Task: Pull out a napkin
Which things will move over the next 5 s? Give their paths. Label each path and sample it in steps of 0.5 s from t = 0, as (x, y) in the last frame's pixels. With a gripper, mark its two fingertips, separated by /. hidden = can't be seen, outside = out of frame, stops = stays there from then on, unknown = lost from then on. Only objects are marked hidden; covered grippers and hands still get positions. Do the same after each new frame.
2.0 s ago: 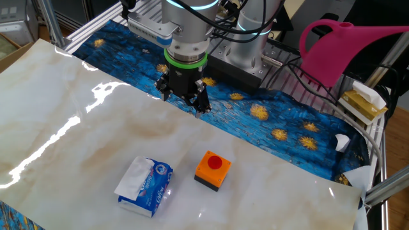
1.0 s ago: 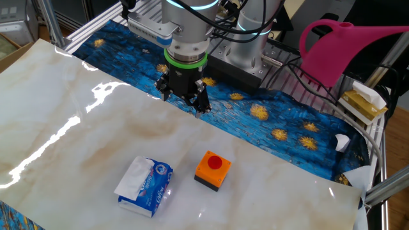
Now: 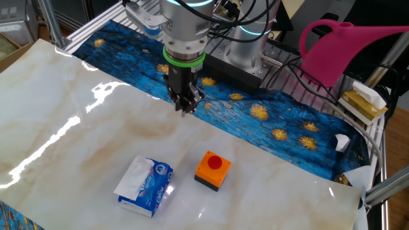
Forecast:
gripper: (186, 116)/(178, 109) (182, 113)/(182, 113) (174, 118)/(174, 118) (163, 122)/(163, 122) (152, 129)/(152, 129) (144, 131)/(144, 131) stops

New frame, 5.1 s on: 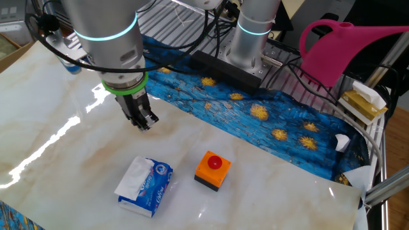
gripper: (144, 131)/(144, 131) (144, 131)/(144, 131) (143, 132)/(143, 132) (144, 131)/(144, 131) (144, 133)/(144, 133) (141, 141)/(141, 141) (133, 158)/(129, 149) (134, 161)/(129, 150) (138, 162)/(134, 152) (137, 167)/(133, 157) (141, 169)/(137, 159)

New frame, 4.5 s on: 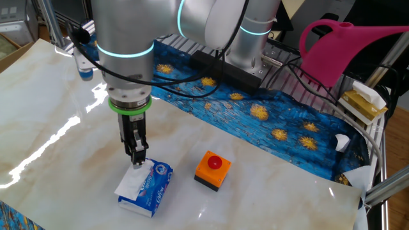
white napkin: (134, 178) (134, 178) (134, 178) (134, 177) (135, 175) (135, 172) (131, 164) (124, 156) (118, 145) (109, 133) (92, 133)
blue tissue pack: (145, 187) (145, 187) (145, 187) (145, 187) (145, 187) (145, 187) (143, 185) (139, 181) stops
gripper: (137, 167)/(133, 157) (141, 169)/(137, 159) (143, 169)/(139, 161) (141, 164)/(141, 164) (143, 160)/(143, 160) (143, 149)/(143, 149) (135, 136)/(135, 136) (128, 128)/(128, 128) (125, 112)/(125, 112) (115, 103)/(115, 103) (92, 104)/(92, 104)

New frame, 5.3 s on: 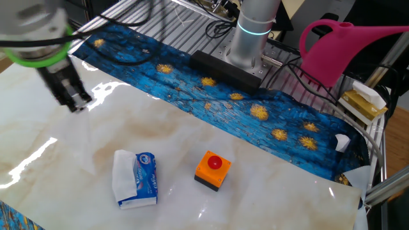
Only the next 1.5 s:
white napkin: (75, 141) (76, 138) (69, 148) (45, 203)

